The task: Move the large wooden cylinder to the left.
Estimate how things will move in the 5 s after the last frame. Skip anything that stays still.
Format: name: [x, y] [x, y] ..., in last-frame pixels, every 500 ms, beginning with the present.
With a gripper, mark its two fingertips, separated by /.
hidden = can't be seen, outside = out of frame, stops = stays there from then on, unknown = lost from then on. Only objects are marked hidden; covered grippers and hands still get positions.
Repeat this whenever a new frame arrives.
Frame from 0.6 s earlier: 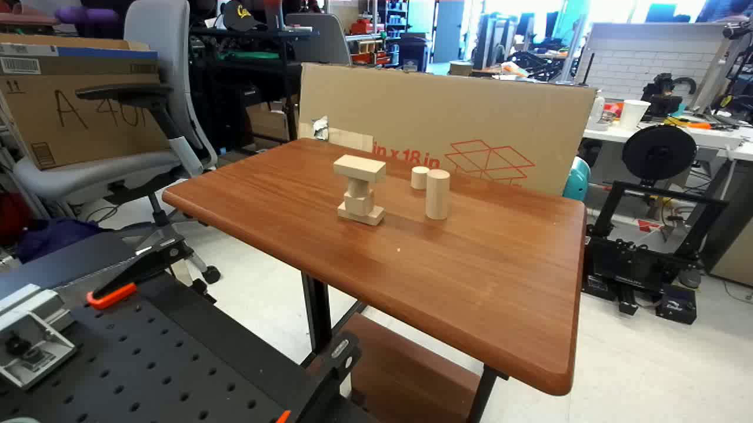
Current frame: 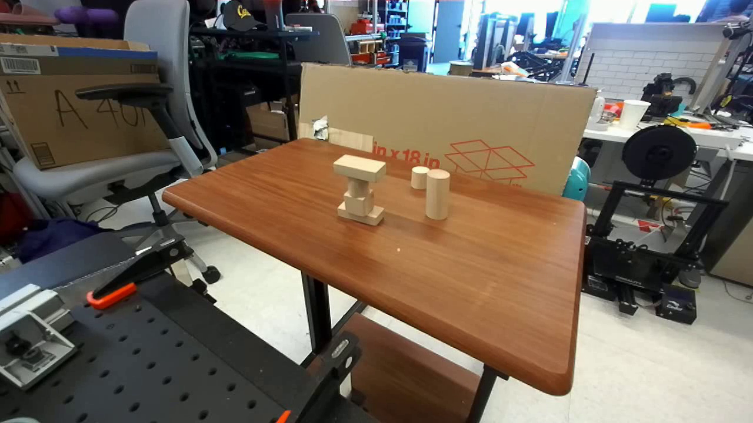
large wooden cylinder: [438, 194] [438, 194] [438, 194] [438, 194] [438, 194] [438, 194] [438, 194] [438, 194] [438, 194] [439, 194] [439, 177]
gripper: outside outside outside outside [587, 56]/[455, 71] [518, 124]/[435, 118] [499, 159]/[427, 149] [482, 166]/[415, 156] [477, 189]/[413, 178] [460, 202]/[420, 194] [454, 186]/[432, 183]

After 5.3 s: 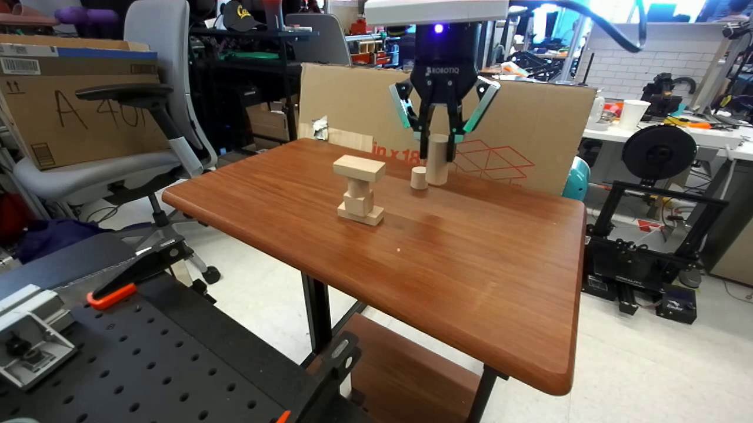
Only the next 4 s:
large wooden cylinder: [438, 160] [379, 138] [329, 154] [314, 163] [308, 168] [304, 174] [304, 183] stops
gripper: [448, 161]/[426, 158] [389, 135]/[368, 135] [336, 154]/[316, 154] [324, 163]/[304, 163] [319, 168]/[298, 168] [315, 172]/[293, 172] [313, 174]/[291, 174] [326, 169]/[277, 168] [334, 161]/[276, 161]

